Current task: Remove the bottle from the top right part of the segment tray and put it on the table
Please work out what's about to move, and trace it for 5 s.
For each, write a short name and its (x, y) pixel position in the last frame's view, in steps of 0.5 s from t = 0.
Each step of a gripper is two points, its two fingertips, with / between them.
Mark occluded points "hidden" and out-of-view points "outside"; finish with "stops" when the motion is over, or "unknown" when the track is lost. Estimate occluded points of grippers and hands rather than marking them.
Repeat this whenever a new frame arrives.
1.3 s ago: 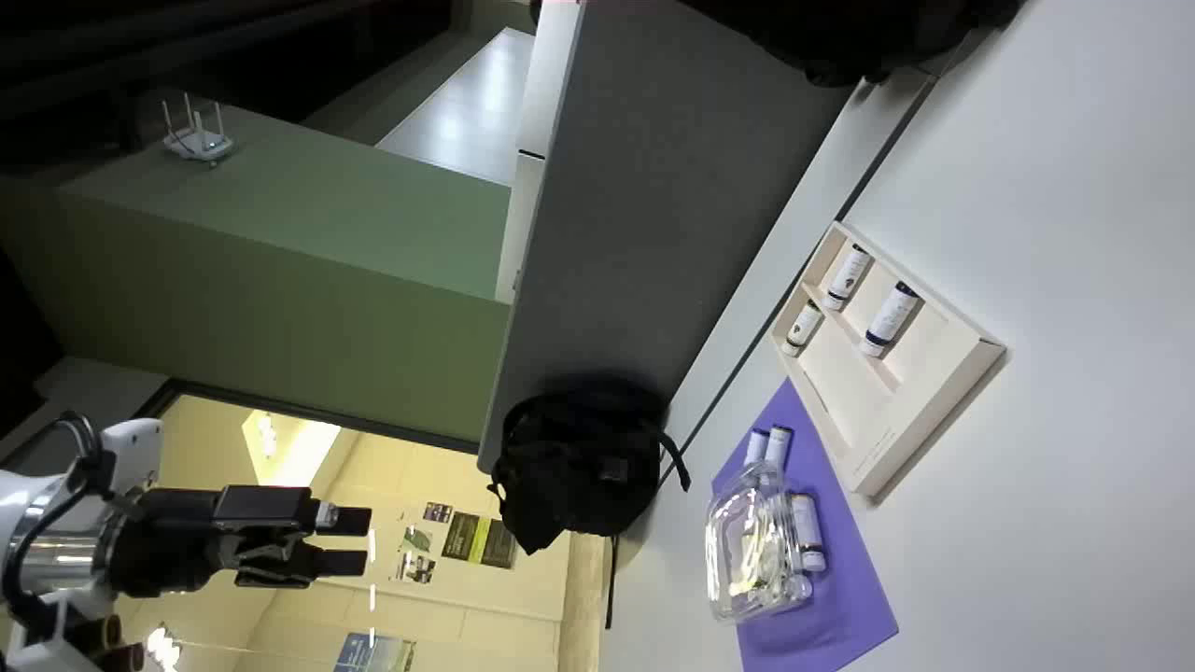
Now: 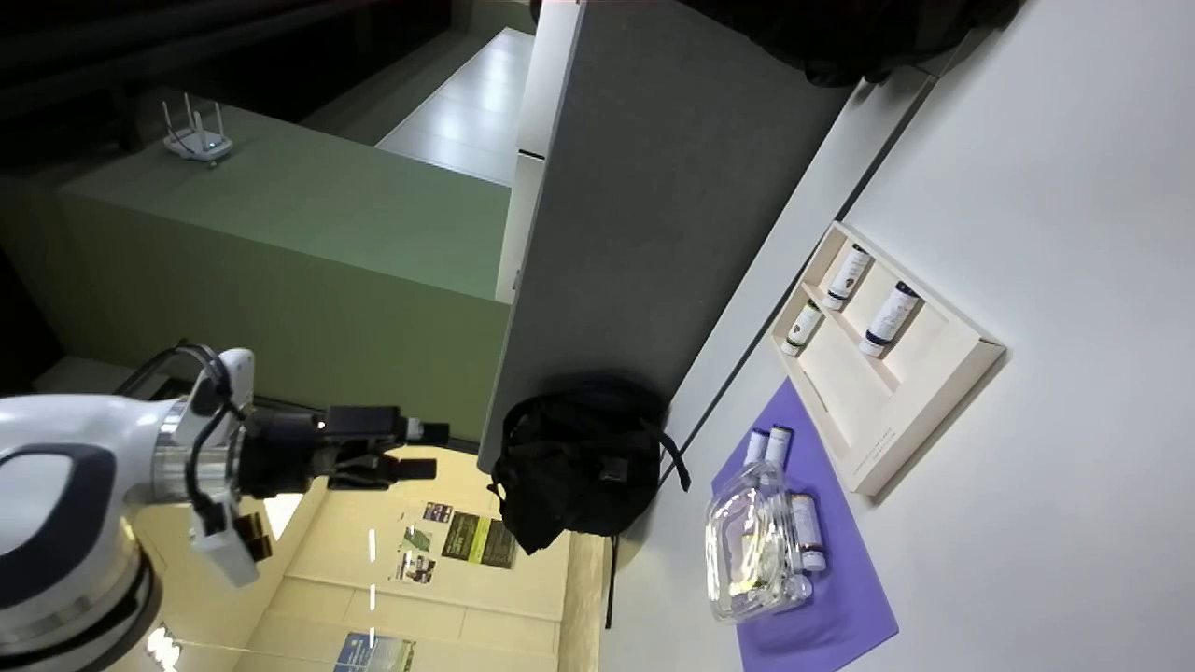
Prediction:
gripper: (449, 431)/(437, 465) (546, 373)/(526, 391) (551, 369)/(531, 386) (626, 324)/(599, 329) (704, 253)/(665, 248) (710, 258)/(670, 251) (831, 296)/(784, 259) (918, 329)/(865, 280) (913, 334)/(861, 285) (916, 343)/(882, 313) (897, 332)/(879, 314)

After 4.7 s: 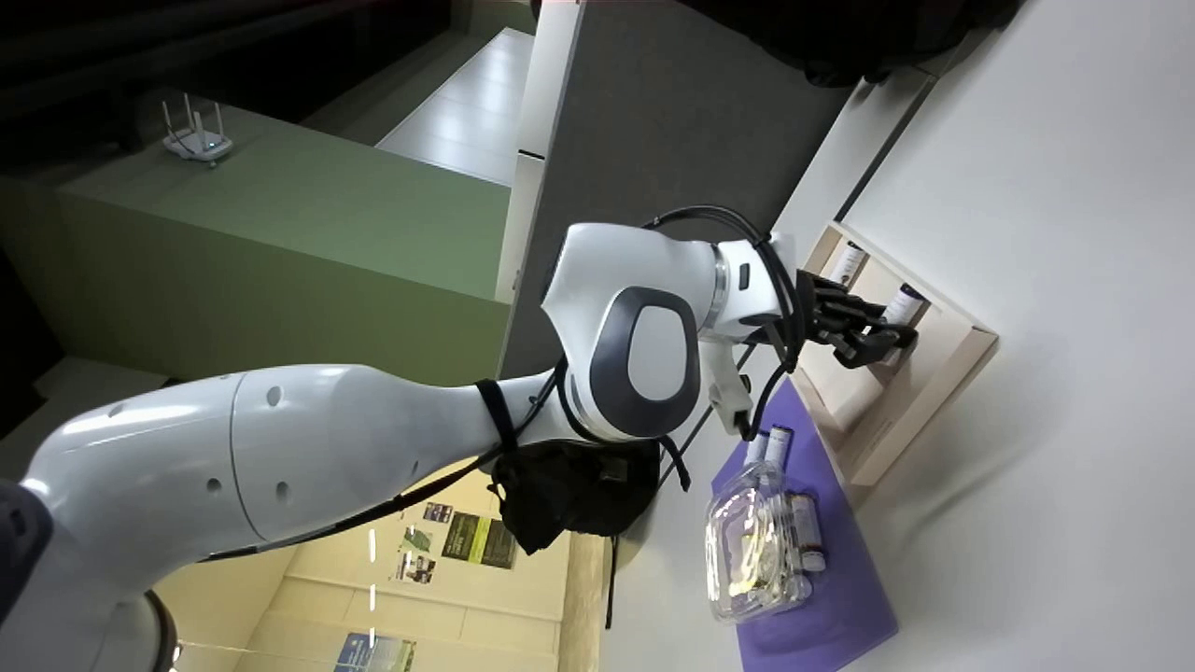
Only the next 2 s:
white bottle with dark blue bands: (894, 321) (865, 334) (850, 396) (1021, 401) (1116, 416)
gripper: (912, 338)/(887, 315) (871, 348)/(855, 330) (863, 413)/(846, 394) (1053, 419)/(1009, 395) (1163, 433)/(1105, 409)

